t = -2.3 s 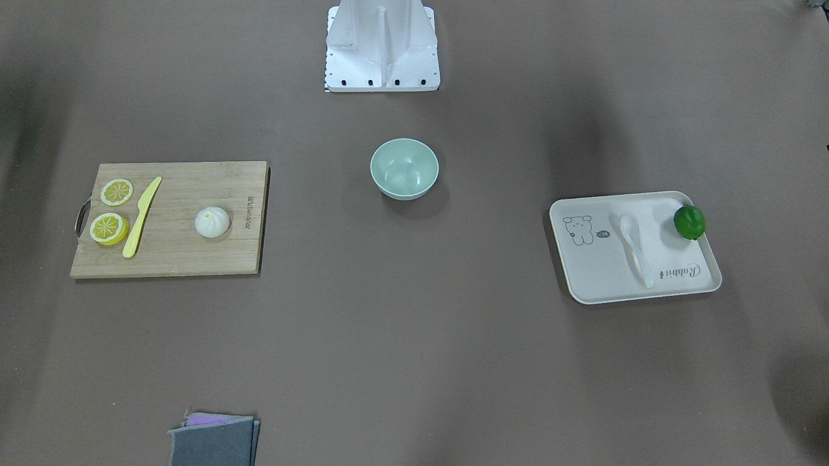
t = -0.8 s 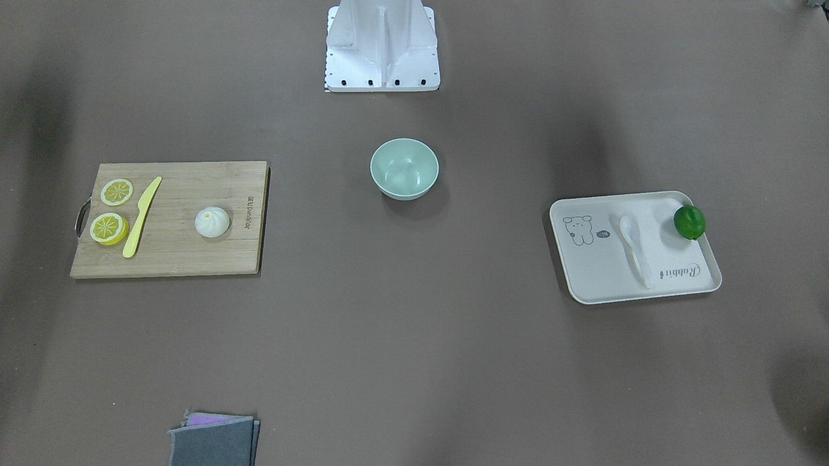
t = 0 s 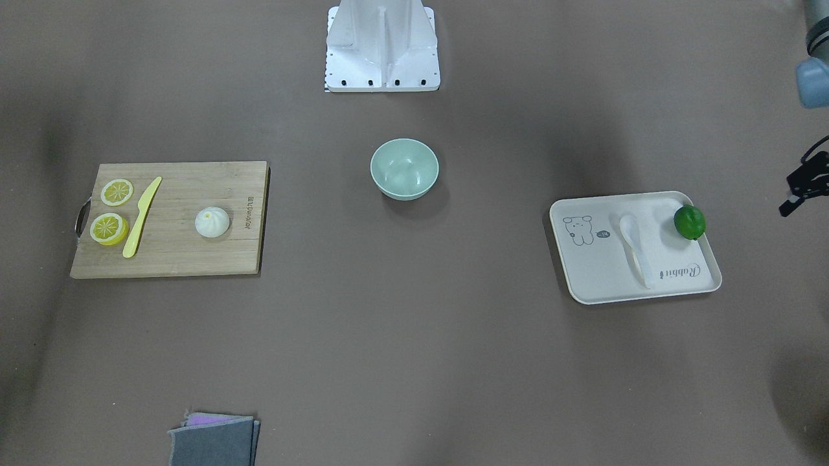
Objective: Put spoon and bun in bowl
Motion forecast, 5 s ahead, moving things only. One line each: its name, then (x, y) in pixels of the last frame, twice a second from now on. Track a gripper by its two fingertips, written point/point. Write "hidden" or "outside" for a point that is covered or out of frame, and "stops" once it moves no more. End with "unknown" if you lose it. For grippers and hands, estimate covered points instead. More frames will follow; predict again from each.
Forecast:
white spoon: (635, 246) (635, 246) (635, 246) (635, 246) (635, 246) (637, 250) (641, 256) (634, 256) (622, 253) (609, 251) (555, 231)
robot's left gripper: outside/(784, 215) (743, 250)/(696, 241) (673, 262)/(632, 257) (663, 270)/(636, 269) (659, 269)/(635, 267) (648, 265)/(627, 264) (648, 263)/(632, 262) (649, 262)/(635, 260) (643, 260)/(636, 260) (622, 249)/(614, 248) (542, 236)/(535, 235)
robot's right gripper: outside (3, 181)/outside (51, 197)/outside (61, 199)/outside (62, 199)/outside (61, 200)/outside (62, 199)/outside (62, 199)/outside (62, 199)/outside (62, 199)/outside (72, 197)/(8, 197)

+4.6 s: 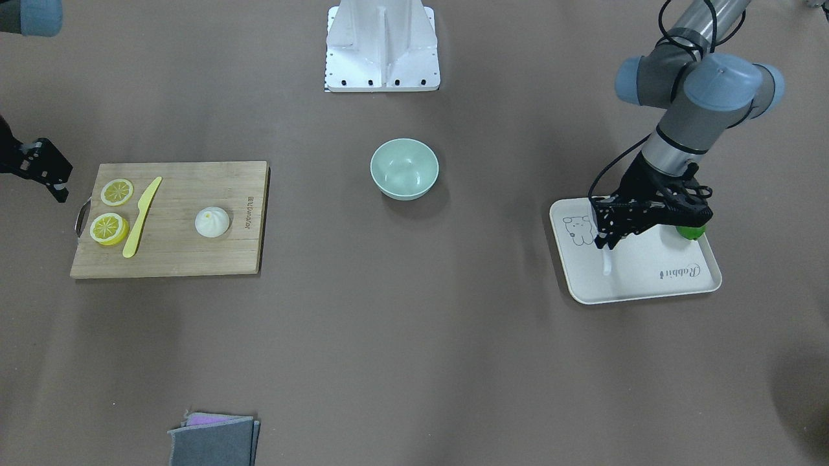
white spoon: (606, 250) (535, 223) (465, 197) (412, 176) (408, 174) (407, 182) stops
robot's left gripper: (606, 247)/(598, 246) (516, 230)/(508, 230) (434, 190)/(427, 190) (411, 167)/(404, 167) (410, 166)/(403, 165) (421, 173)/(403, 171) (482, 196)/(437, 191) (624, 225)/(575, 216) (653, 227)/(603, 218) stops
robot's right gripper: (62, 198)/outside (84, 198)/(22, 197) (124, 199)/(65, 197) (131, 197)/(72, 195) (132, 197)/(73, 195) (133, 197)/(74, 195) (170, 197)/(113, 195) (216, 208)/(163, 205) (222, 225)/(172, 221) (228, 227)/(186, 223) (219, 226)/(206, 225)

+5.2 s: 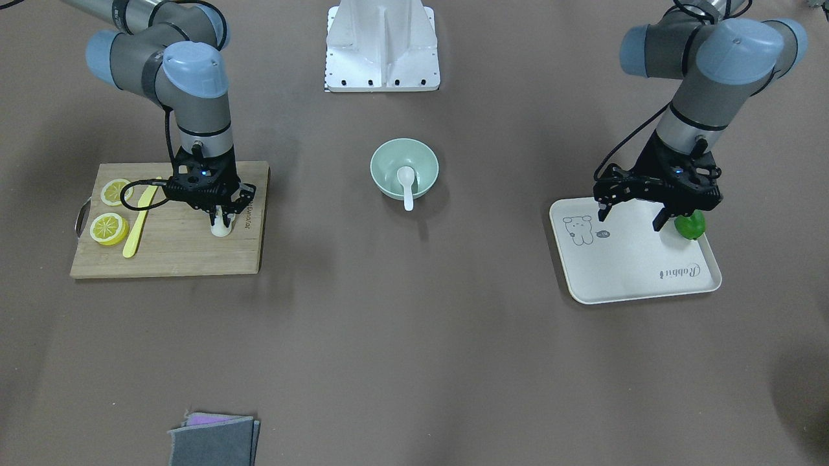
white bun: (222, 224) (301, 206) (366, 192) (395, 181) (401, 166) (397, 165) stops
robot's left gripper: (651, 229)/(601, 219) (649, 229)/(599, 219) (649, 228)/(599, 219) (648, 229)/(598, 219) (648, 230)/(598, 221) (649, 235)/(600, 227) (709, 233)/(656, 222) outside/(775, 197) outside/(821, 163) outside outside/(827, 151)
robot's right gripper: (227, 225)/(217, 224) (294, 206)/(285, 205) (378, 195)/(372, 193) (394, 183)/(388, 181) (410, 174)/(382, 165) (408, 184)/(362, 173) (302, 229)/(245, 226) (100, 243)/(30, 254) outside outside outside

